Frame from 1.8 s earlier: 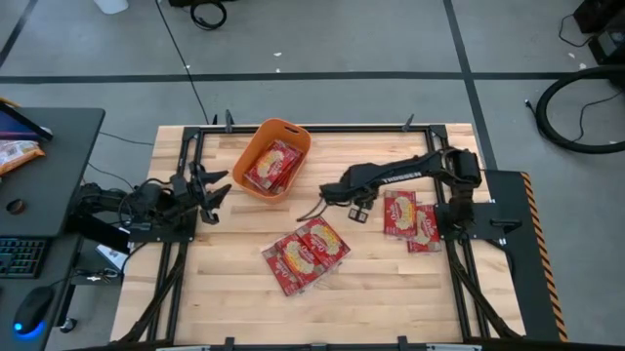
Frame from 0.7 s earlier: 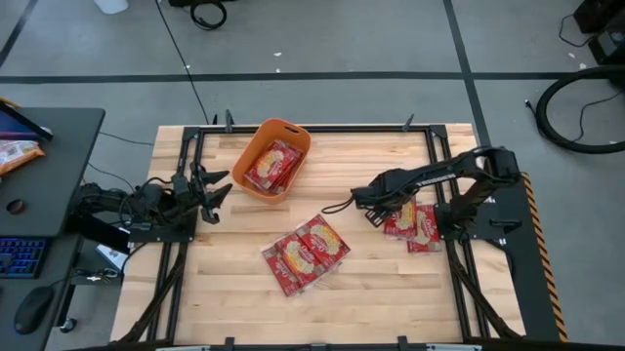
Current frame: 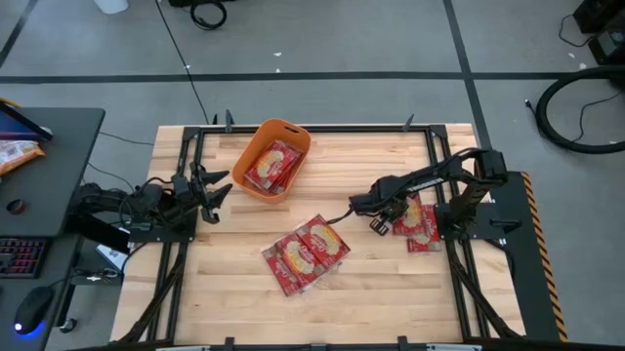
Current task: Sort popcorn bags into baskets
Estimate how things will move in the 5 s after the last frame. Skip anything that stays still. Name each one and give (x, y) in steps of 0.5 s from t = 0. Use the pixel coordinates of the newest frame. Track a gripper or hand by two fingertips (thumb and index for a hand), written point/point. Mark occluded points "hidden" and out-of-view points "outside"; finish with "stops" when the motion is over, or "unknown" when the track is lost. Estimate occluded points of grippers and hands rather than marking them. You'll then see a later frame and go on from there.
red popcorn bag: (406, 213) (397, 214) (397, 214) (397, 214) (397, 214) (383, 214) (345, 191) (298, 156) (280, 152) (274, 156) (274, 156)
robot's left gripper: (229, 172)/(232, 183) (229, 172)/(232, 183) (229, 173)/(232, 183) (231, 174)/(234, 185) (236, 182)/(238, 193) (239, 197)/(238, 210) (242, 205)/(240, 217) (241, 219)/(237, 232) (236, 210)/(231, 220) stops
robot's right gripper: (393, 217)/(396, 214) (377, 211)/(377, 211) (365, 211)/(367, 207) (375, 216)/(386, 208) (379, 217)/(388, 212) (372, 220)/(373, 220) (337, 198)/(337, 198) (302, 171)/(302, 170) (282, 164)/(282, 164) (280, 162)/(279, 160) (285, 163)/(282, 155)

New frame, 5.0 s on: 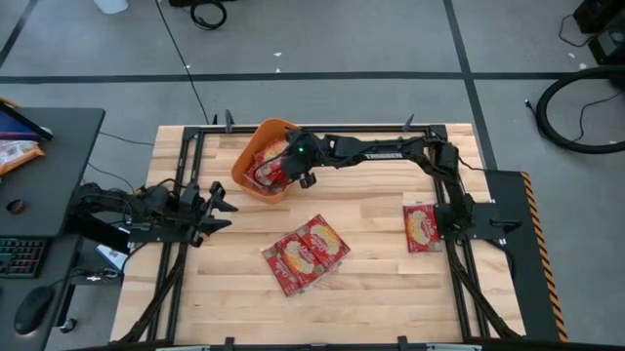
robot's left gripper: (237, 210)/(232, 221) (237, 210)/(232, 221) (237, 210)/(232, 221) (234, 207)/(228, 218) (228, 202)/(224, 215) (227, 196)/(226, 210) (234, 176)/(237, 188) (263, 196)/(265, 207) (276, 206)/(277, 217) (283, 224)/(283, 236) (287, 247)/(282, 260)
robot's right gripper: (285, 163)/(282, 155) (299, 169)/(297, 161) (291, 152)/(291, 144) (295, 151)/(295, 143) (323, 199)/(324, 192) (337, 211)/(339, 205) (328, 208)/(330, 201) (327, 204)/(329, 197) (327, 204)/(328, 197) (338, 189)/(341, 182) (342, 187)/(344, 181)

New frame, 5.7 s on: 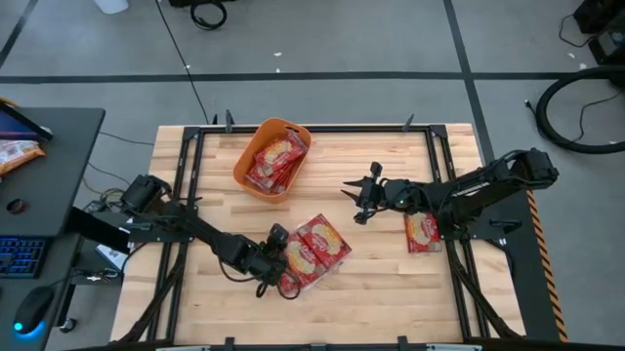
red popcorn bag: (301, 259) (298, 234) (292, 202) (279, 160) (276, 157) stops
red popcorn bag: (324, 240) (327, 237) (328, 236) (328, 236) (328, 236) (328, 236) (328, 236) (328, 236) (329, 234) (321, 201) (297, 157)
robot's left gripper: (287, 245)/(283, 253) (284, 247)/(284, 249) (285, 200)/(285, 200) (263, 161)/(264, 162) (262, 152)/(267, 156) (303, 183)/(304, 192) (315, 219)/(313, 232) (319, 235)/(316, 248) (315, 233)/(313, 239) (319, 211)/(319, 211) (270, 157)/(270, 158)
robot's right gripper: (341, 189)/(343, 183) (341, 190)/(343, 183) (341, 190)/(343, 183) (341, 190)/(343, 183) (341, 190)/(343, 183) (343, 186)/(346, 180) (356, 182)/(359, 177) (369, 177)/(372, 173) (367, 178)/(369, 174) stops

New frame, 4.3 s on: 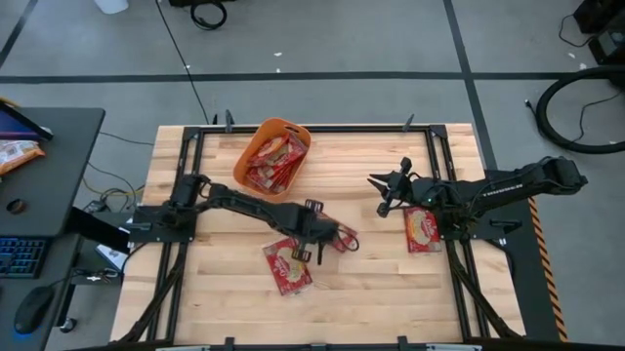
red popcorn bag: (331, 231) (305, 157) (285, 158) (280, 159) (278, 157) stops
red popcorn bag: (287, 265) (287, 265) (287, 265) (287, 265) (287, 265) (287, 265) (287, 265) (287, 265) (289, 265) (318, 221) (292, 167)
robot's left gripper: (315, 232)/(315, 232) (293, 172)/(293, 173) (263, 167)/(263, 167) (271, 175)/(272, 175) (268, 163)/(272, 168) (294, 203)/(292, 211) (286, 246)/(277, 255) (278, 259)/(269, 267) (276, 258)/(271, 263) (299, 231)/(299, 231) (274, 169)/(274, 169)

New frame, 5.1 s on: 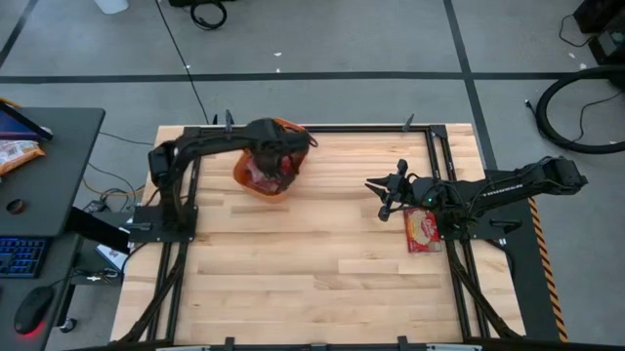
red popcorn bag: (284, 156) (278, 156) (274, 155) stops
red popcorn bag: (422, 228) (422, 228) (422, 228) (422, 228) (422, 228) (422, 228) (422, 228) (422, 228) (404, 224) (392, 222) (390, 221)
robot's left gripper: (268, 171)/(268, 172) (264, 167)/(268, 170) (292, 188)/(292, 196) (298, 190)/(298, 198) (289, 188)/(289, 196) (281, 188)/(282, 197) (270, 191)/(270, 199) stops
robot's right gripper: (365, 183)/(366, 179) (365, 183)/(366, 179) (366, 180)/(368, 176) (370, 185)/(372, 183) (389, 212)/(391, 210) (408, 233)/(417, 225) (406, 235)/(417, 228) (407, 233)/(411, 230) (398, 231)/(398, 231) (376, 212)/(376, 212) (375, 225)/(381, 219)

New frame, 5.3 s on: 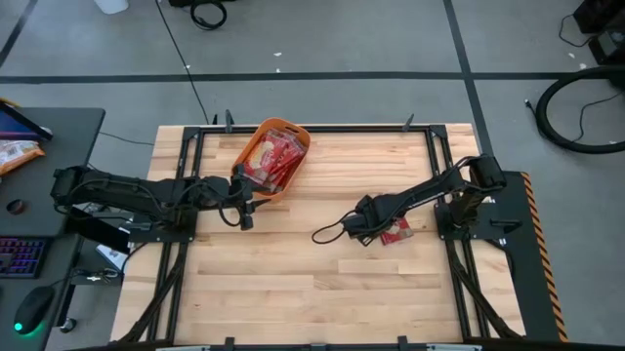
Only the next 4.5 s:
red popcorn bag: (390, 221) (390, 220) (390, 213) (369, 207) (342, 190) (313, 170) (285, 150) (274, 148) stops
human hand: outside outside outside outside outside outside outside (325, 348)/(332, 344) (338, 348)/(348, 343) outside
robot's left gripper: (271, 190)/(272, 198) (271, 190)/(272, 198) (270, 191)/(272, 199) (270, 191)/(271, 199) (257, 198)/(257, 207) (251, 209)/(249, 217) (240, 211)/(238, 220) stops
robot's right gripper: (374, 228)/(384, 218) (372, 228)/(382, 218) (380, 225)/(381, 223) (375, 218)/(375, 218) (352, 195)/(352, 195) (318, 170)/(318, 170) (291, 153)/(291, 153) (274, 155)/(274, 155) (283, 146)/(282, 143) (303, 150)/(304, 143)

